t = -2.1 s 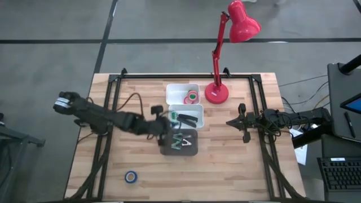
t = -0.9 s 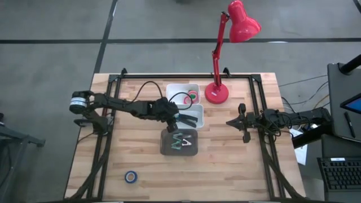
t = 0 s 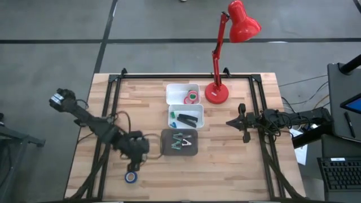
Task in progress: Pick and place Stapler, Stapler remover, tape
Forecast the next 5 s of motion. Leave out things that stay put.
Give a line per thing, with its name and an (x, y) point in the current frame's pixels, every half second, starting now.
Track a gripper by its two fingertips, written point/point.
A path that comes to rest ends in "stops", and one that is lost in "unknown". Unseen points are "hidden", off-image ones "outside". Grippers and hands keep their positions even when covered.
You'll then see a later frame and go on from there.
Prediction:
blue tape roll: (131, 177) hidden hidden hidden hidden (157, 112) (159, 93) (178, 94) (178, 89) (178, 93) (176, 94)
robot's left gripper: (146, 153)/(145, 160) (133, 168)/(133, 175) (131, 170)/(132, 177) (135, 170)/(135, 172) (132, 146)/(132, 148) (152, 106)/(154, 108) (153, 89)/(155, 90) (176, 88)/(177, 90) (175, 84)/(176, 85) (175, 89)/(176, 91) (172, 86)/(175, 89)

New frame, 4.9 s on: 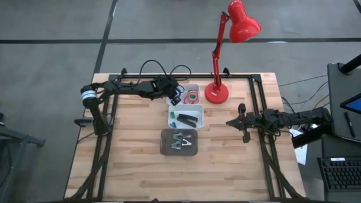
robot's left gripper: (173, 86)/(175, 89) (176, 91)/(179, 95) (182, 117)/(182, 117) (165, 122)/(166, 123) (153, 124)/(153, 125) (145, 126)/(145, 126) (141, 127)/(141, 127) (143, 129)/(142, 130) stops

